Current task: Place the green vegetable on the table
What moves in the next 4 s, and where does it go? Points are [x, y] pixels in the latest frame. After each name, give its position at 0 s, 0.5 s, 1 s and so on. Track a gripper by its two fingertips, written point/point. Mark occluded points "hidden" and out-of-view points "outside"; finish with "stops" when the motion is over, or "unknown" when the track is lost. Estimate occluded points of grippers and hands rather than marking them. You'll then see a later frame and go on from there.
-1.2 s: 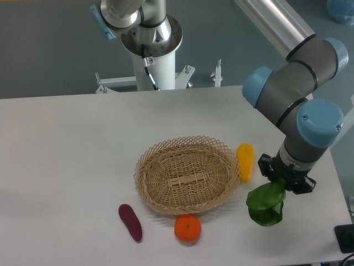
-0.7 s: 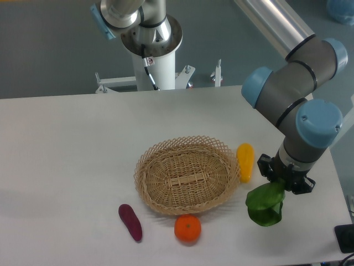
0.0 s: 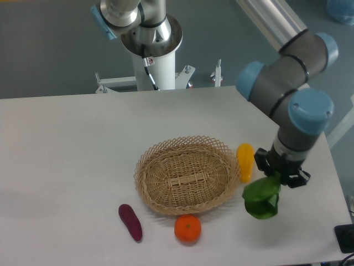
green bok choy: [268, 189] [251, 161] [240, 142] [230, 126] [226, 117] [221, 117] [217, 118] [214, 120] [212, 121]
gripper: [279, 184]/[270, 179] [263, 158]/[256, 153] [249, 141]/[244, 135] [240, 128]/[236, 122] [238, 117]/[236, 110] [231, 118]/[227, 108] [234, 125]/[225, 101] [256, 131]/[240, 109] [290, 147]/[269, 126]

